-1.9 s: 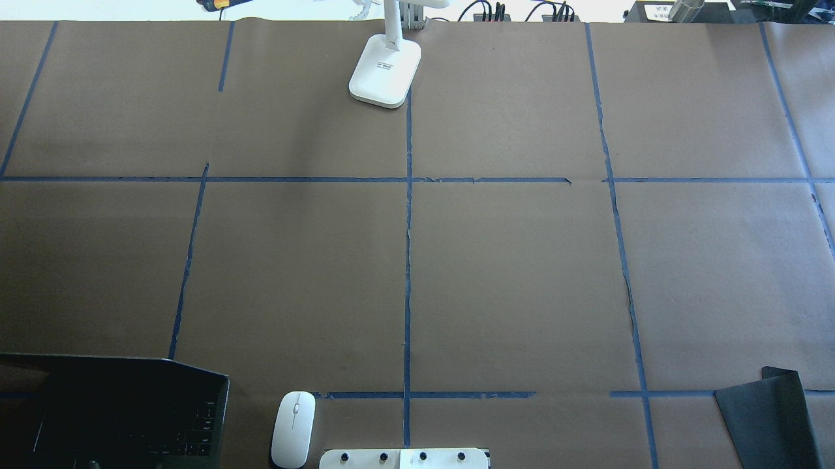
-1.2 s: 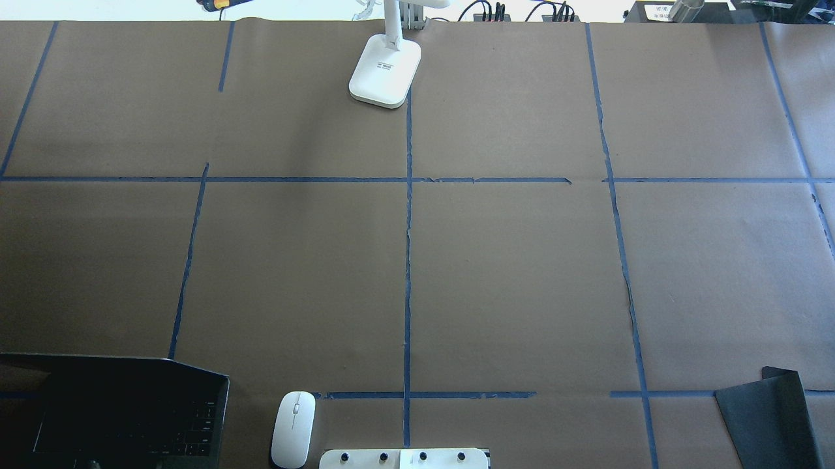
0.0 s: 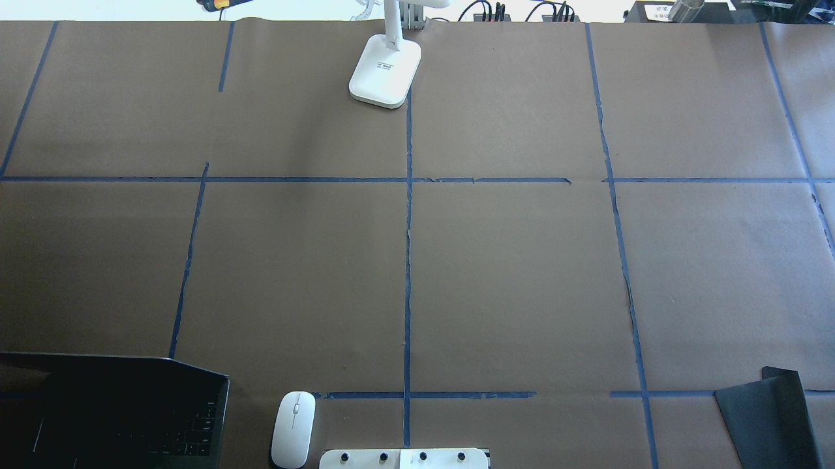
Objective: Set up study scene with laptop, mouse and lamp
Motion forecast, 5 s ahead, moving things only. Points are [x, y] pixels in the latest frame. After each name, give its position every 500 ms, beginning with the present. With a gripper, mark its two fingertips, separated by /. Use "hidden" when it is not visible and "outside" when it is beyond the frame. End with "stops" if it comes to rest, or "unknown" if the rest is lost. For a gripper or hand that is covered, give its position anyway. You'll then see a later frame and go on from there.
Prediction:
open grey laptop: [115, 419] [115, 419] [115, 419] [115, 419] [115, 419] [115, 419] [115, 417] [113, 408] [112, 398] [147, 332] [206, 252]
robot's left gripper: outside outside outside outside/[18, 299] outside/[45, 310] [16, 382]/[66, 320] [48, 382]/[77, 344] [68, 361]/[72, 356] [64, 318]/[66, 313] [115, 231]/[117, 227] [202, 148]/[203, 145]

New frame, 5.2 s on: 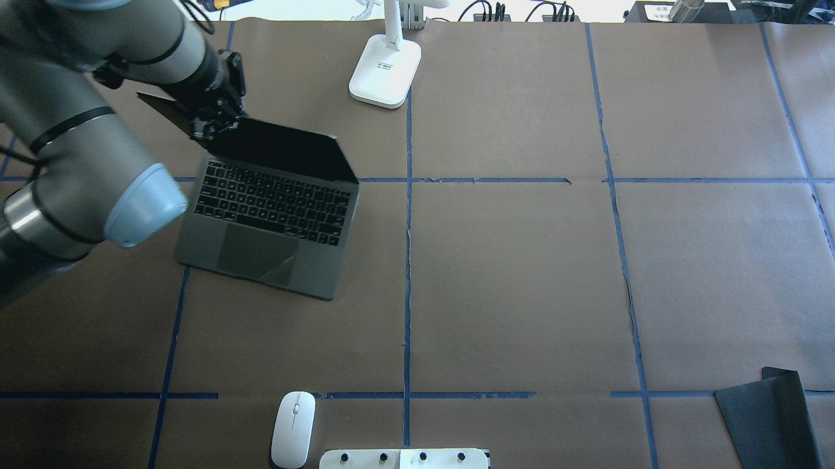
open grey laptop: [264, 203] [338, 194] [394, 186] [394, 179] stops
robot's left gripper: [243, 129]/[244, 126] [350, 120]/[351, 117] [394, 114]/[395, 111] [393, 108]/[393, 105] [398, 112]/[399, 94] [390, 123]/[398, 82] [335, 174]/[353, 129] [283, 237]/[323, 191] [282, 252]/[325, 209] stops
robot's right gripper: outside outside outside outside outside outside [803, 251]/outside [792, 325]/outside [790, 365]/[834, 372] [785, 381]/[828, 386] [782, 391]/[822, 395]

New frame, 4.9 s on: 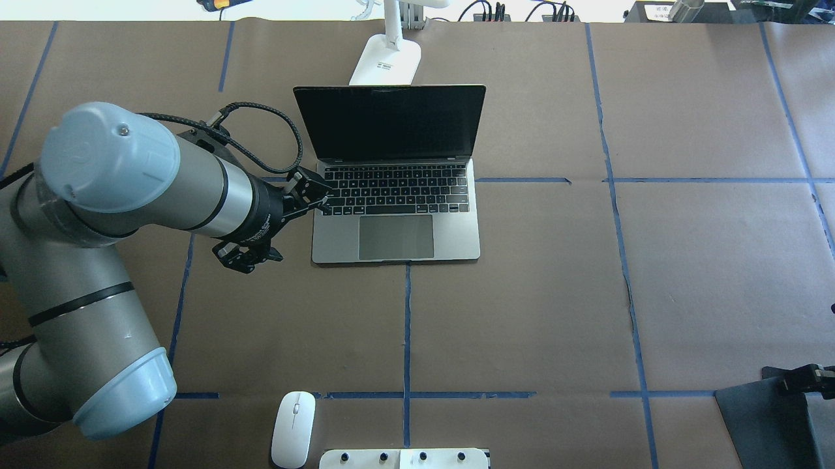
dark mouse pad: [768, 425] [767, 425] [737, 407] [661, 354] [586, 275] [536, 221] [522, 209] stops
robot's left gripper: [281, 253]/[325, 210] [277, 252]/[321, 208] [274, 252]/[318, 206] [268, 267]/[315, 224] [253, 292]/[306, 260] [228, 326]/[286, 309] [234, 369]/[294, 365] [232, 390]/[291, 392] [244, 416]/[301, 423] [258, 418]/[312, 430] [270, 413]/[322, 426]
robot's right gripper: [782, 388]/[825, 392] [786, 399]/[808, 401] [779, 395]/[780, 395] [691, 334]/[692, 334] [613, 243]/[613, 243] [562, 190]/[563, 190] [548, 181]/[550, 182] [543, 172]/[561, 181] [560, 153]/[596, 172] [568, 154]/[604, 173] [568, 154]/[604, 173]

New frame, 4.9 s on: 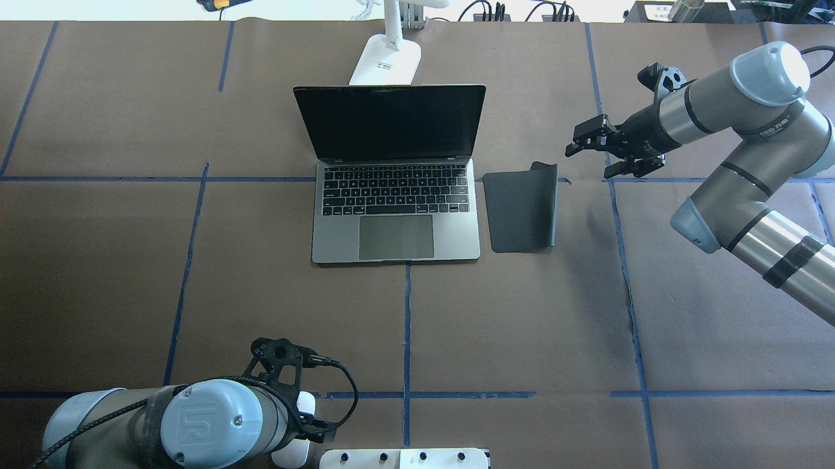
white computer mouse: [294, 429] [294, 429] [294, 429] [294, 429] [294, 429] [293, 428] [306, 416] [348, 379] [415, 327] [489, 271] [522, 238]
robot's left gripper: [269, 414]/[321, 427] [269, 412]/[321, 425] [268, 413]/[319, 426] [269, 415]/[318, 427] [270, 417]/[316, 428] [278, 419]/[311, 428] [289, 408]/[323, 417] [346, 356]/[380, 366] [412, 305]/[446, 314] [484, 256]/[516, 263] [523, 226]/[555, 232]
robot's right gripper: [568, 154]/[604, 173] [567, 154]/[603, 174] [567, 154]/[603, 174] [567, 154]/[603, 174] [566, 153]/[602, 173] [566, 152]/[602, 172] [565, 151]/[601, 171] [590, 150]/[625, 171] [644, 152]/[679, 175] [656, 156]/[691, 180] [657, 157]/[692, 181]

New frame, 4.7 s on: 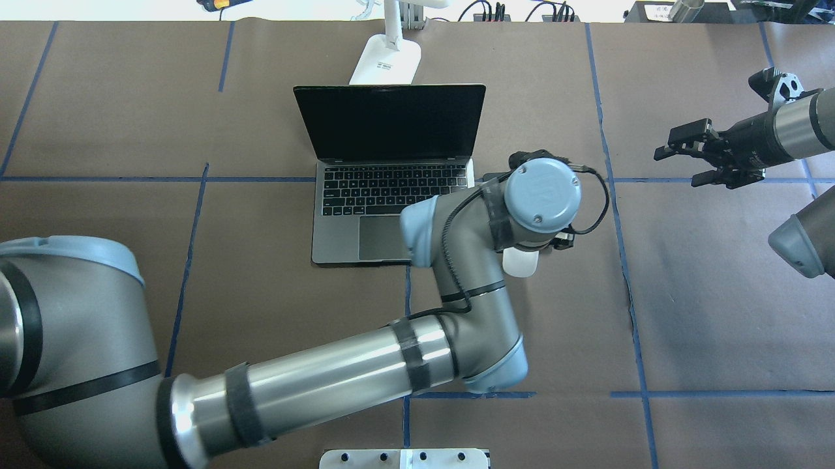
white computer mouse: [522, 246] [523, 232] [524, 217] [524, 207] stops
robot's left gripper: [504, 240]/[536, 247] [521, 221]/[552, 226] [512, 203]/[542, 207] [510, 201]/[540, 205] [508, 199]/[554, 204] [525, 199]/[575, 201] [513, 209]/[566, 209] [464, 204]/[518, 203] [348, 198]/[400, 196] [245, 185]/[298, 193] [130, 158]/[182, 178]
robot's right gripper: [656, 156]/[691, 180] [658, 158]/[693, 182] [656, 158]/[692, 181] [654, 156]/[690, 180] [655, 156]/[690, 180] [658, 156]/[693, 180] [682, 146]/[716, 172] [718, 151]/[754, 174] [753, 157]/[790, 174] [799, 168]/outside outside

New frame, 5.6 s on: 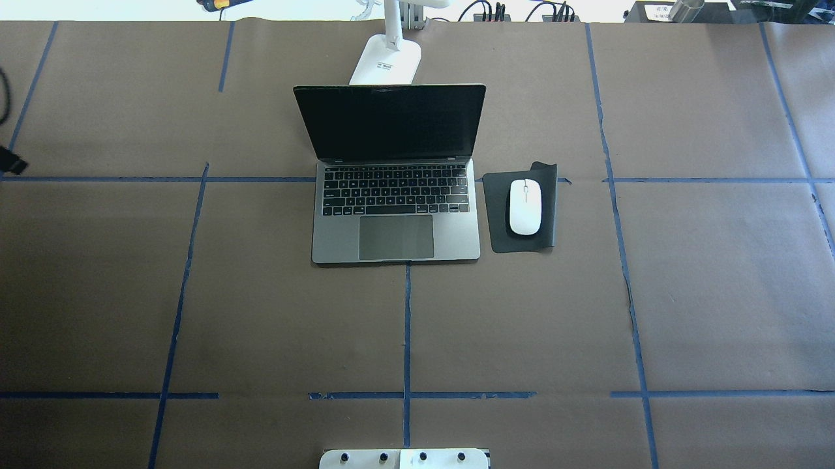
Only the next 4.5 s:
robot's left gripper: outside/[9, 170] outside outside outside outside outside outside stops

